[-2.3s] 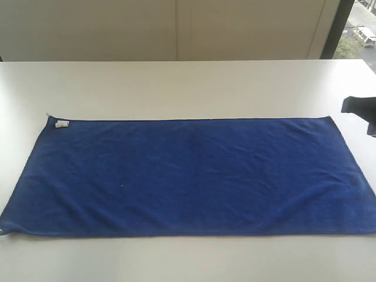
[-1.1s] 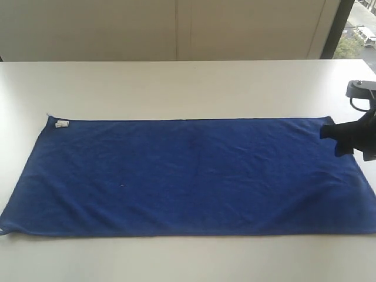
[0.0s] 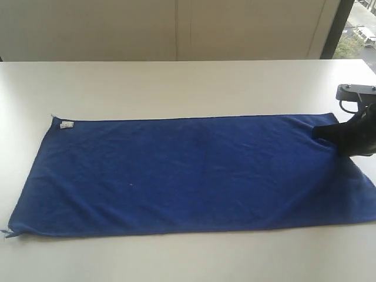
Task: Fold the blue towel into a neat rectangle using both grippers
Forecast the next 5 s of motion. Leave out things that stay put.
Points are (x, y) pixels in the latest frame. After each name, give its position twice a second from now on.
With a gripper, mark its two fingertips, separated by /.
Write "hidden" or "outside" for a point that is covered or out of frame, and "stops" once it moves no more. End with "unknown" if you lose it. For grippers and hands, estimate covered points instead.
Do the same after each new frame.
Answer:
blue towel: (193, 176) (197, 176) (212, 174) (233, 172) (216, 167) (189, 166) (179, 172) (159, 179) (147, 180) (145, 179) (141, 182)
robot's right gripper: (342, 159)/(344, 159) (343, 158)/(344, 158) (373, 163)/(374, 163) outside (306, 72)/(307, 72) (226, 53)/(227, 52) (141, 128)/(142, 128) (97, 147)/(97, 147) (97, 144)/(98, 144) (125, 61)/(126, 60) (69, 113)/(70, 112)

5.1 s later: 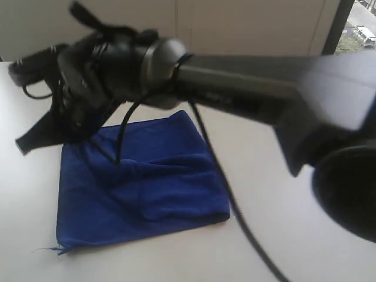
blue towel: (140, 182) (140, 183) (140, 183) (159, 178) (178, 174) (192, 174) (192, 175) (202, 169) (217, 167) (220, 181) (221, 183)
robot's right gripper: (69, 136)/(70, 135) (49, 179)/(81, 163) (173, 118)/(173, 118) (194, 125)/(195, 125) (242, 130)/(243, 130) (262, 161)/(262, 161) (218, 126)/(218, 126) (210, 136)/(210, 136) (248, 139)/(248, 139) (249, 162)/(249, 162) (239, 144)/(239, 144)

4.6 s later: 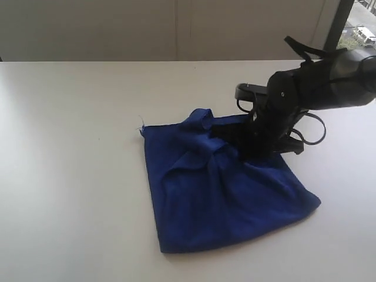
blue towel: (221, 183) (221, 183) (217, 184) (200, 180) stops
robot's left gripper: outside outside outside outside outside (8, 183)/(11, 183) (115, 129)/(117, 129) (199, 116)/(201, 116) (221, 121)/(240, 126) (218, 125)/(242, 132) (215, 133)/(236, 140)
robot's right gripper: (241, 157)/(241, 157) (233, 156)/(233, 156) (176, 187)/(176, 187) (155, 171)/(155, 171) (230, 145)/(230, 145) (255, 147)/(255, 147) (251, 145)/(251, 145) (277, 137)/(277, 138) (289, 136)/(290, 136) stops

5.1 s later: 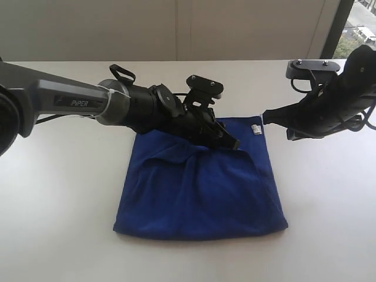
blue towel: (200, 180) (200, 179) (200, 178) (200, 177) (200, 177) (199, 164) (198, 156) (198, 152) (197, 150) (194, 150) (192, 151)
robot's left gripper: (217, 135)/(231, 140) (227, 115)/(229, 115) (160, 100)/(162, 100) (144, 103)/(146, 104) (137, 103)/(139, 104) (126, 79)/(128, 80) (114, 80)/(116, 81) (107, 75)/(109, 77) (86, 83)/(88, 85) (57, 72)/(60, 73) (44, 61)/(47, 62)
robot's right gripper: (289, 136)/(290, 136) (290, 136)/(290, 136) (256, 130)/(264, 131) (216, 113)/(233, 118) (201, 125)/(216, 130) (238, 104)/(239, 104) (259, 93)/(260, 93) (264, 95)/(265, 95) (310, 81)/(311, 81) (335, 87)/(336, 87) (334, 89)/(335, 88)

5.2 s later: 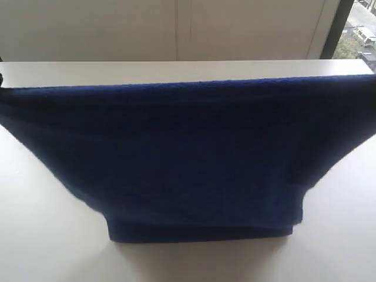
blue towel: (191, 152) (198, 174) (201, 186) (201, 183) (201, 184) (201, 186) (199, 186) stops
robot's left gripper: outside (97, 86)/(100, 87) (110, 99)/(112, 100) (121, 88)/(123, 89) (130, 106)/(132, 106) (121, 105)/(131, 110) (116, 91)/(140, 104) (116, 90)/(140, 103) (116, 92)/(140, 105) (115, 89)/(140, 103) (112, 84)/(137, 97)
robot's right gripper: (373, 95)/(374, 94) (309, 104)/(310, 104) (277, 122)/(278, 121) (271, 103)/(272, 103) (269, 117)/(270, 117) (268, 110)/(288, 102) (255, 104)/(277, 100) (227, 110)/(247, 112) (225, 119)/(238, 122) (233, 99)/(233, 99) (245, 93)/(245, 93)

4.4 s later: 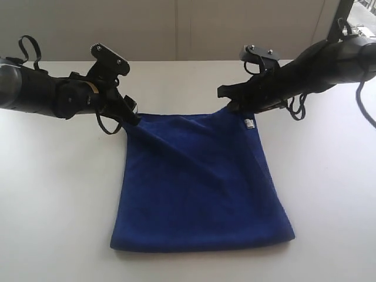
blue towel: (199, 186) (198, 184) (197, 183) (197, 183) (197, 183) (197, 183) (196, 183) (212, 186) (216, 186) stops
robot's left gripper: (116, 92)/(140, 105) (112, 84)/(137, 97) (112, 90)/(136, 103) (99, 101)/(126, 111) (128, 138)/(154, 147) (129, 145)/(155, 153) (129, 144)/(155, 152) (129, 144)/(155, 153) (130, 119)/(158, 126) (161, 144)/(172, 148) (166, 146)/(168, 147)
robot's right gripper: (230, 109)/(230, 109) (243, 93)/(243, 93) (245, 105)/(245, 105) (237, 102)/(254, 103) (235, 156)/(255, 155) (244, 173)/(258, 173) (252, 164)/(253, 164) (274, 166)/(274, 166) (274, 169)/(274, 169) (265, 169)/(281, 167) (263, 153)/(280, 151)

